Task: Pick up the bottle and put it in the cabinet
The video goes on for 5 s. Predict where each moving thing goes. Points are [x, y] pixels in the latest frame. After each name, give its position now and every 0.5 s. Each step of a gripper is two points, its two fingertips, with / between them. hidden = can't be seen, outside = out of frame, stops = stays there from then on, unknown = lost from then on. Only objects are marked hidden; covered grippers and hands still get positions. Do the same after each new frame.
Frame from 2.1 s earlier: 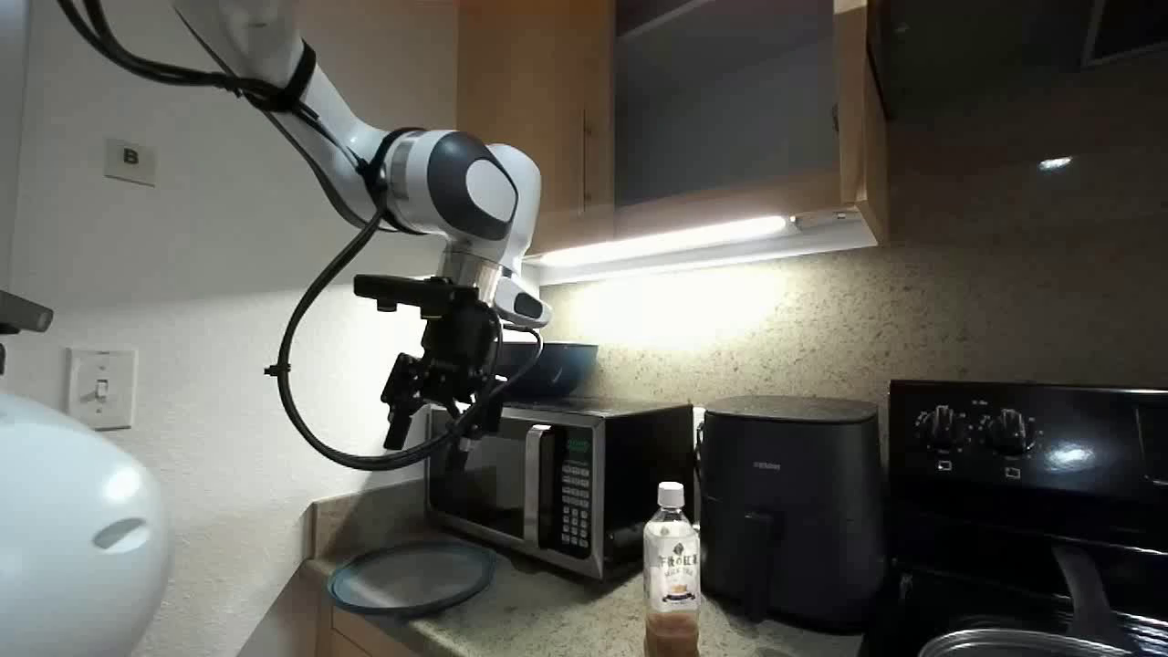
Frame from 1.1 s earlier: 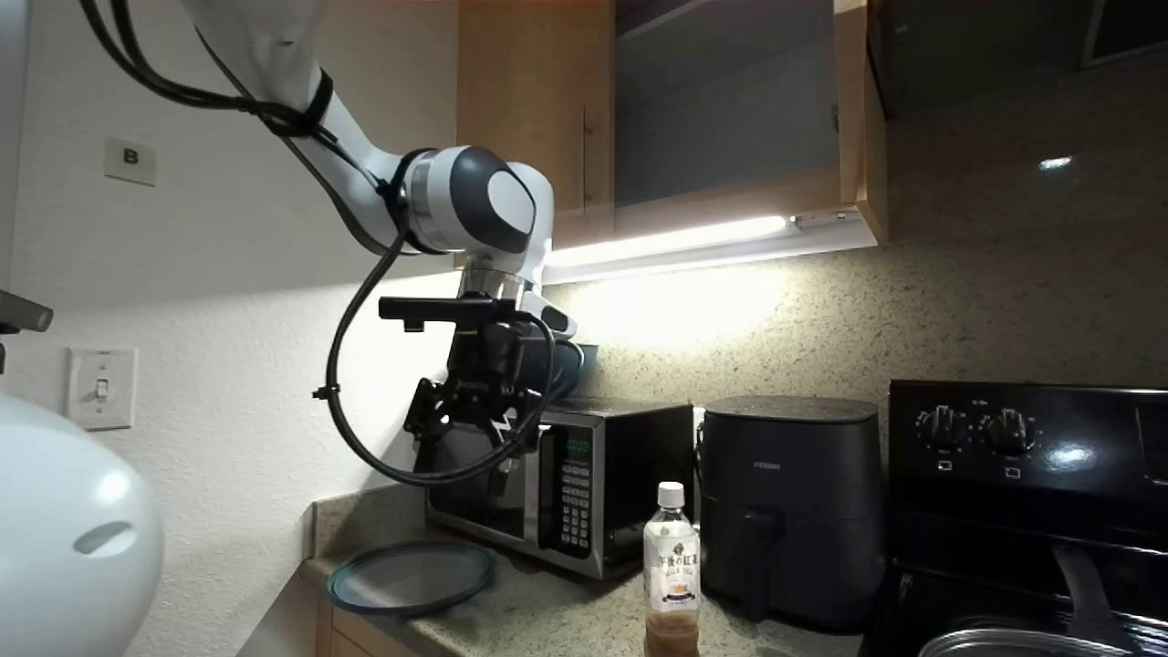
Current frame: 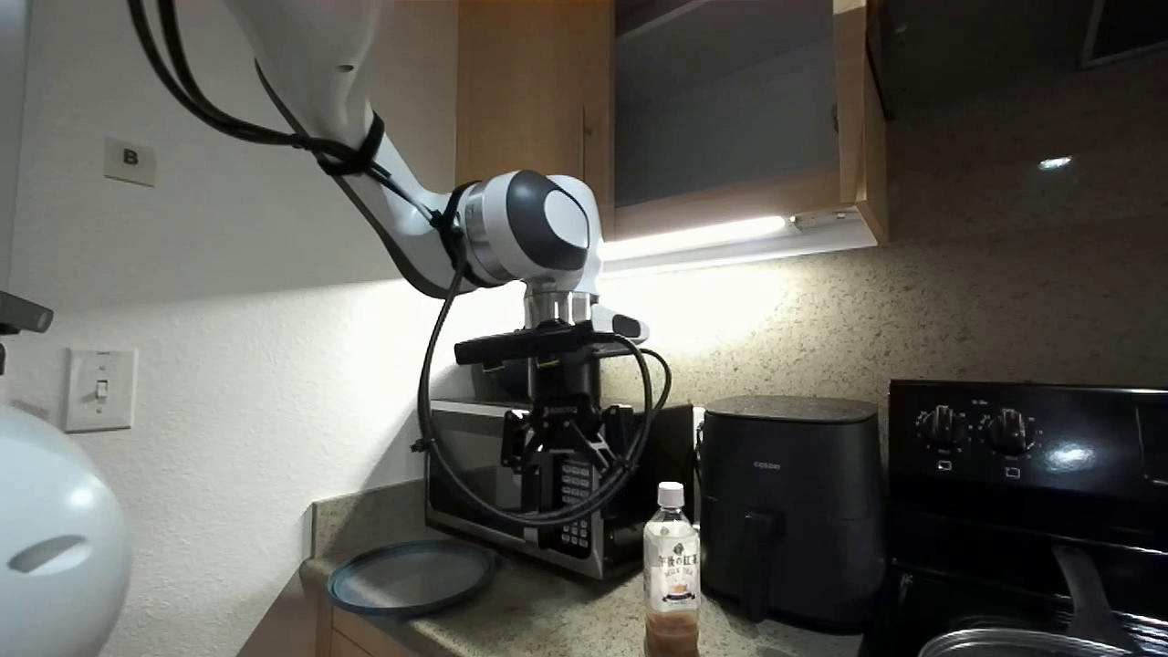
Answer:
gripper: [605, 518]/[532, 514] [685, 502]/[617, 495] [687, 500]/[620, 494] [700, 490]/[634, 486] [715, 495]/[650, 492] [719, 500]/[654, 498] [700, 506]/[632, 505] [689, 515]/[644, 513] [696, 511]/[641, 510] stops

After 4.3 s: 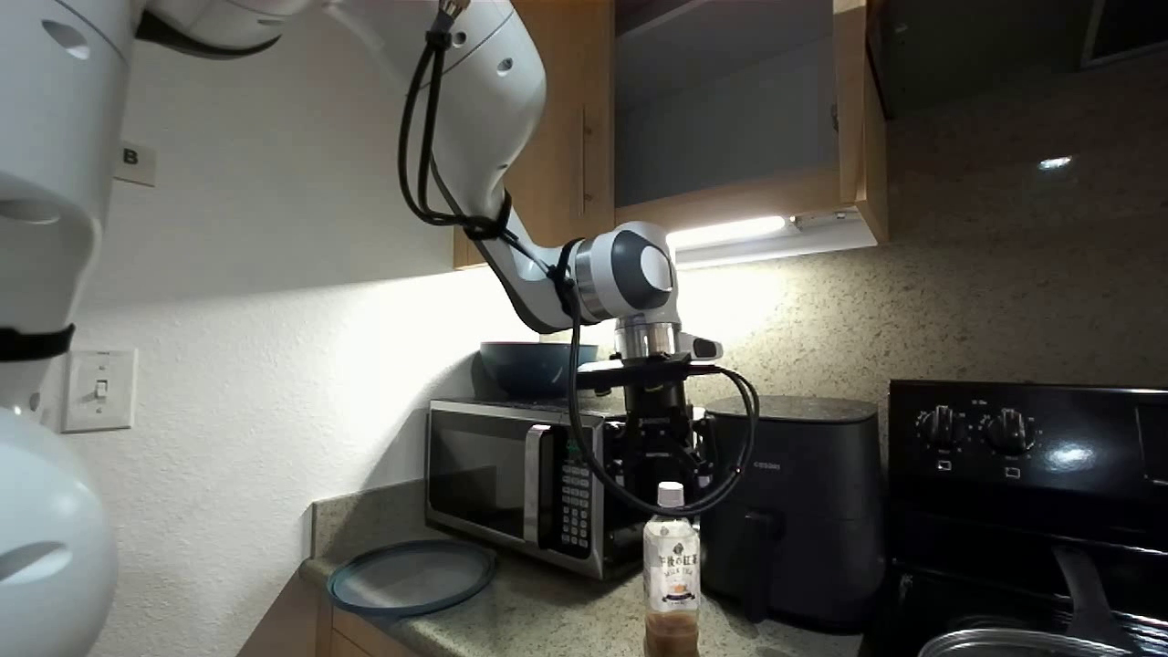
plastic milk tea bottle: [672, 582] [673, 582] [674, 582] [676, 581] [681, 578] [683, 566] [673, 518] [672, 526] [700, 435] [731, 343] [737, 273]
gripper: [700, 509]/[637, 507] [702, 511]/[635, 509] [702, 516]/[643, 514] [692, 516]/[660, 515] [692, 511]/[667, 510] [692, 494]/[668, 494] [676, 431]/[655, 431] [676, 448]/[655, 447] [691, 371]/[670, 375] [710, 270]/[690, 275] [725, 267]/[706, 270]

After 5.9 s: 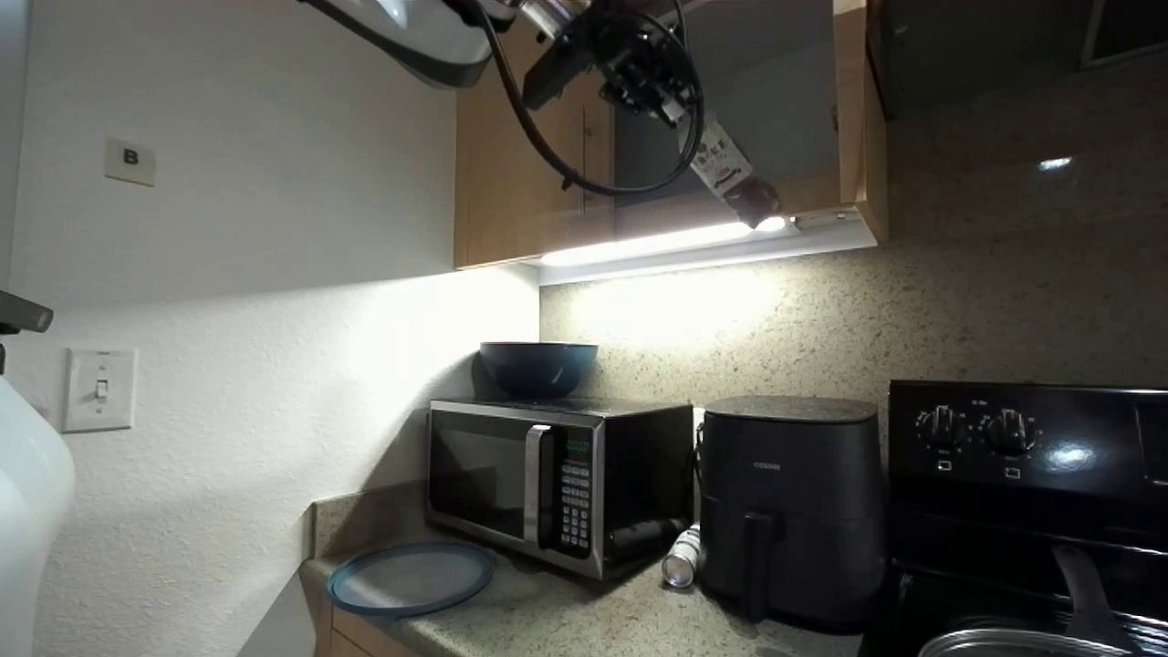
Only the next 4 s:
plastic milk tea bottle: [726, 170] [726, 101] [725, 106] hidden hidden [727, 145] hidden hidden [728, 164]
gripper: [698, 110]/[680, 120] [693, 41]/[674, 55] [704, 65]/[683, 74] [692, 164]/[672, 165] [676, 173]/[657, 172] [737, 131]/[717, 131] [742, 135]/[723, 134] [741, 154]/[710, 152] [755, 174]/[707, 176]

